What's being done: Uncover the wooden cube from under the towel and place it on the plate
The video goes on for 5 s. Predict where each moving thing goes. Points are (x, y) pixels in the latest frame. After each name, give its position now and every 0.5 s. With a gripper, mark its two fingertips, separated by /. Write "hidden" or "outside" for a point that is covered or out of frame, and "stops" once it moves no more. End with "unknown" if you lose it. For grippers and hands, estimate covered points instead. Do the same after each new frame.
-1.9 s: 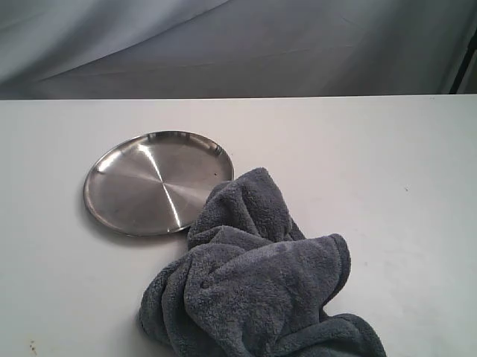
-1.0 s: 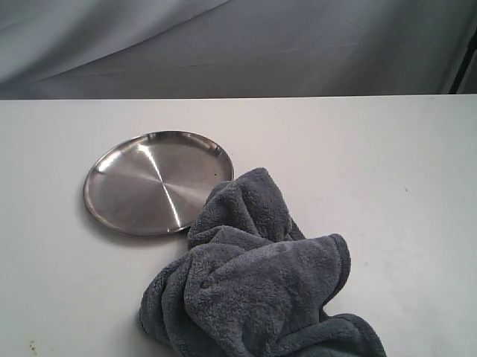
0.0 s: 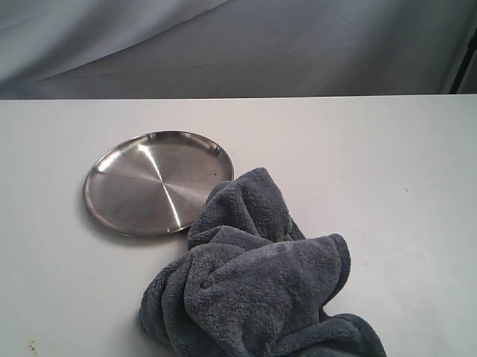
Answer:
robot's right gripper: outside outside outside outside (434, 164)/(434, 164) (350, 275)/(350, 275) outside (194, 216)/(194, 216) (290, 229)/(290, 229) (272, 331)/(272, 331) outside/(244, 337)

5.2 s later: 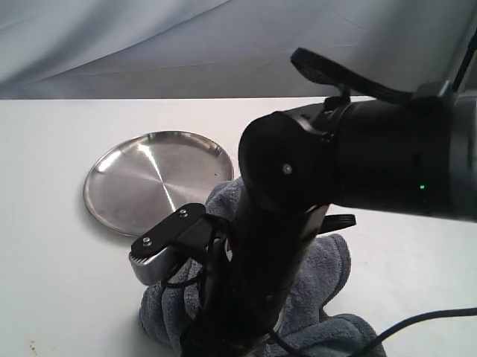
grey towel: (255, 278) (255, 278) (255, 278) (255, 280) (253, 281) (250, 281) (265, 280) (285, 247) (298, 239) (311, 230) (327, 224)
robot's right gripper: outside/(231, 345) outside/(226, 329) outside/(240, 324) outside (229, 332)/(230, 331) (247, 279)/(248, 277) (281, 210)/(282, 209) (306, 159)/(307, 158) (327, 163)/(327, 162) (362, 155)/(363, 154) (410, 150)/(411, 149)

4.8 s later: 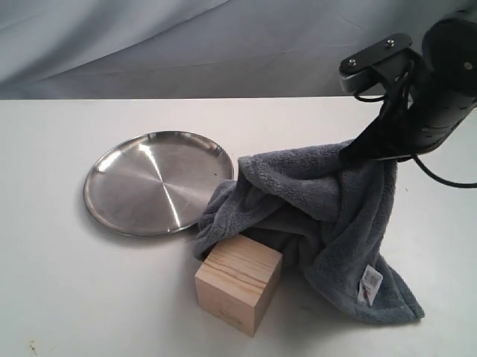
grey towel: (320, 225) (334, 222) (347, 220) (360, 216) (364, 217) stops
robot's right gripper: (388, 153)/(389, 152) (428, 148)/(429, 147) (426, 155)/(427, 155) (459, 166)/(461, 165) (474, 177)/(476, 177) (447, 180)/outside (421, 140)/(466, 131) (319, 155)/(324, 152) (261, 210)/(276, 189) (216, 266)/(252, 200) (211, 281)/(249, 220)

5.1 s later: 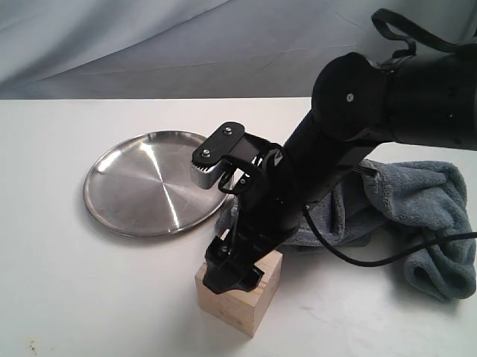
wooden cube: (238, 283) (238, 283) (236, 286) (235, 288) (237, 289) (240, 291) (247, 294) (237, 261) (203, 198) (189, 168) (180, 177)
robot's right gripper: (212, 285)/(249, 225) (217, 305)/(253, 246) (222, 323)/(252, 256) (220, 314)/(263, 252) (222, 329)/(268, 270) (225, 322)/(265, 275) (241, 331)/(279, 281) (229, 299)/(270, 249) (191, 231)/(236, 187) (166, 183)/(209, 148) (156, 188)/(195, 157)

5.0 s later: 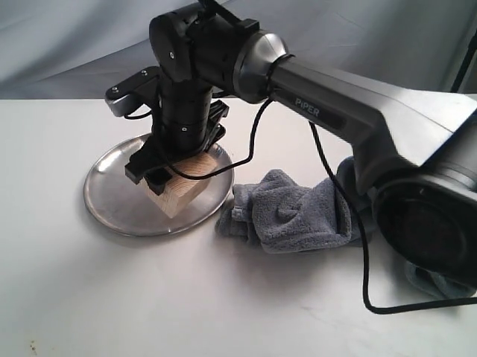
wooden cube: (180, 177) (184, 156) (168, 137) (149, 136) (134, 138) (143, 151) (152, 159) (158, 167) (165, 174) stops
robot's right gripper: (156, 188)/(195, 157) (161, 167)/(202, 145) (145, 145)/(186, 124) (135, 125)/(174, 101) (118, 150)/(154, 124) (124, 166)/(159, 140) (128, 170)/(163, 144) (126, 177)/(170, 143) (124, 151)/(167, 114) (124, 123)/(156, 102) (163, 134)/(164, 133)

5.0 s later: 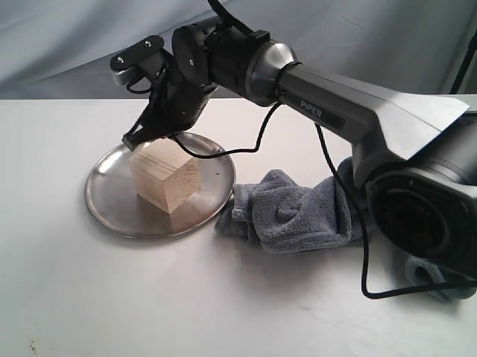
robot's right gripper: (163, 134)/(164, 133) (203, 161)/(203, 161) (253, 140)/(253, 140) (285, 88)/(285, 88) (331, 73)/(331, 73) (398, 94)/(398, 94) (474, 102)/(474, 102) outside outside outside outside

